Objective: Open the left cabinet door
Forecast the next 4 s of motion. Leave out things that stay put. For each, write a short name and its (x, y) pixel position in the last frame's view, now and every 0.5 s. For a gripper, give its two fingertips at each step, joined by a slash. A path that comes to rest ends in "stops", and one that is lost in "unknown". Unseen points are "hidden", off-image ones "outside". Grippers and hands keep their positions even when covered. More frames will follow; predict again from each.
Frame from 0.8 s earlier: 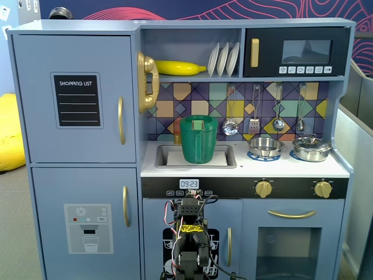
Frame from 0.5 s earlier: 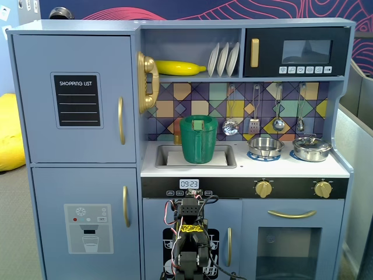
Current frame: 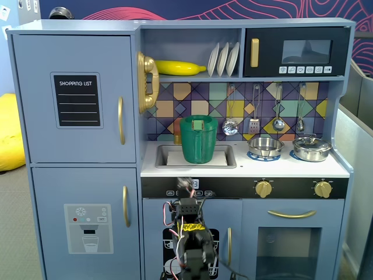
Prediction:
blue cabinet door with shopping list: (78, 101) (78, 101) (76, 102) (71, 105) (67, 108) (64, 109) (38, 114) stops
gripper: (190, 231)/(190, 231) (138, 140)/(131, 143) (115, 120)/(108, 123) (100, 129)/(95, 134) (139, 135)/(138, 135) (114, 141)/(114, 141) (67, 164)/(67, 165) (133, 162)/(133, 162) (197, 239)/(197, 239)

